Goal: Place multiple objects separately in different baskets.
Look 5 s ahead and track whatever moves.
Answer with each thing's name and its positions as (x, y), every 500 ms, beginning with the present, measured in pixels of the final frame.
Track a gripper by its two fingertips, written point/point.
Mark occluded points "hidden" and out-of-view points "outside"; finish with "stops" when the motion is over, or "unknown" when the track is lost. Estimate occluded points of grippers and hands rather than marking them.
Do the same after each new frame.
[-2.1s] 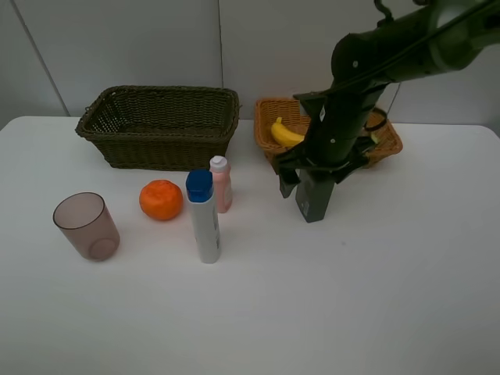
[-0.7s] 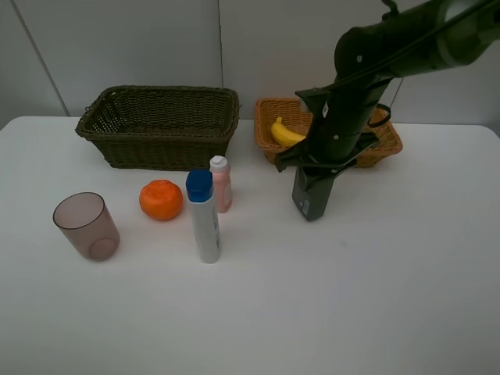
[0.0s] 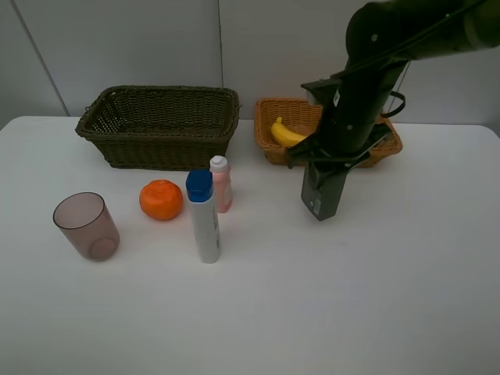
dark green bottle: (324, 184) (318, 131) (274, 83) (221, 74) (202, 95) (201, 100) (201, 105) (202, 116) (202, 123) stops
right gripper: (316, 186)/(332, 178) (310, 134)/(327, 126) (264, 84)/(280, 80) (210, 76)/(226, 72) (192, 97)/(207, 95) (190, 101)/(205, 100) (191, 106)/(206, 104) (188, 113)/(212, 110) (180, 111)/(223, 106) (194, 101)/(239, 92) (229, 91)/(278, 72)

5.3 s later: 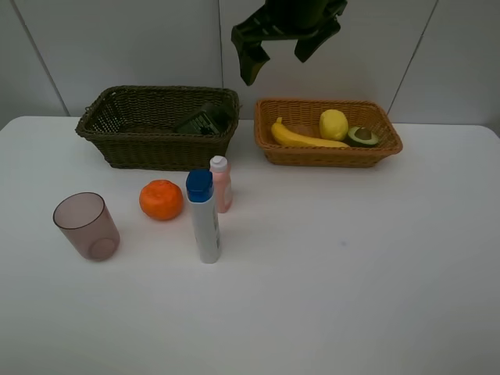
right gripper: (248, 85)/(301, 62) (336, 144)/(394, 114) (433, 208)/(469, 177) (494, 246)/(498, 219) outside outside outside outside outside outside outside

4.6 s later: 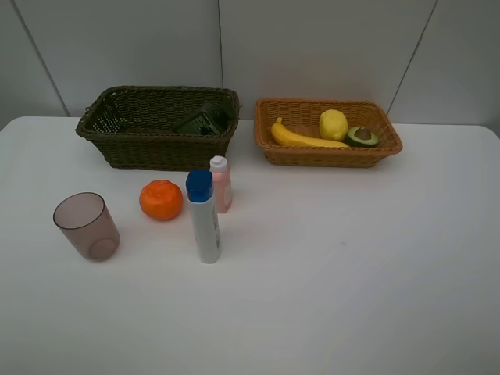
left gripper: outside outside outside outside outside outside outside (78, 216)/(56, 208) (83, 222)/(60, 218) (80, 226)/(68, 227) (73, 225)/(68, 227)

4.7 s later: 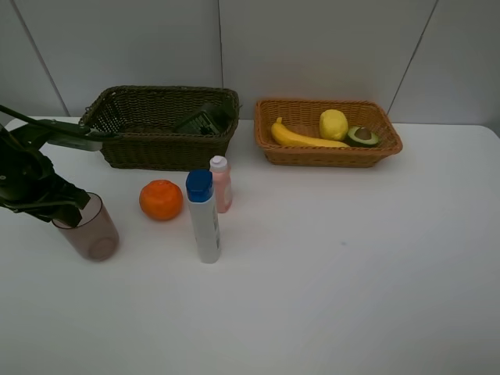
translucent pink cup: (86, 226) (81, 225) (76, 218) (68, 195) (57, 138) (55, 65) (93, 74) (109, 93) (117, 107) (121, 113) (133, 112)
left gripper: (77, 226)/(72, 228) (71, 224)/(67, 226) (66, 216)/(61, 219) (59, 190)/(54, 195) (47, 132)/(42, 138) (41, 57)/(35, 63) (81, 67)/(77, 70) (100, 89)/(95, 93) (109, 104)/(105, 107) (118, 107)/(104, 108) (122, 108)/(102, 105)

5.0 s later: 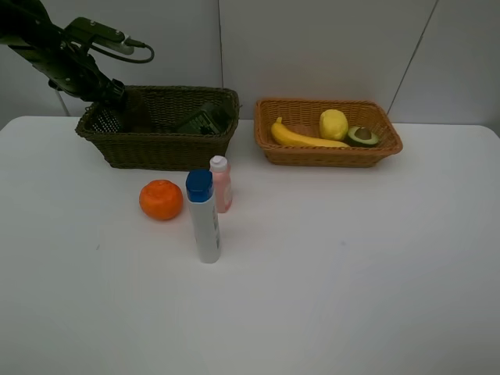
left gripper: (122, 108)/(102, 105) (115, 102)/(96, 96) (100, 87)/(79, 78) (85, 80)/(65, 67) (117, 98)/(100, 84) (146, 134)/(129, 118) (172, 168)/(155, 150) (178, 189)/(159, 171) (179, 204)/(160, 184) (180, 215)/(159, 193) (179, 218)/(159, 194)

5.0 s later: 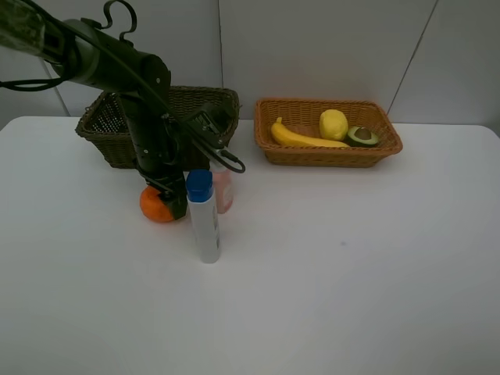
orange: (161, 202) (162, 205) (161, 205) (156, 184) (152, 157) (165, 117) (214, 91) (276, 84) (293, 91) (305, 97) (303, 103)
left gripper: (179, 218)/(159, 195) (177, 219)/(157, 196) (177, 220)/(157, 196) (173, 199)/(152, 174) (171, 173)/(147, 147) (186, 132)/(159, 105) (235, 104)/(208, 80) (294, 98)/(273, 76) (307, 114)/(295, 87) (317, 125)/(311, 95) (318, 126)/(312, 95)

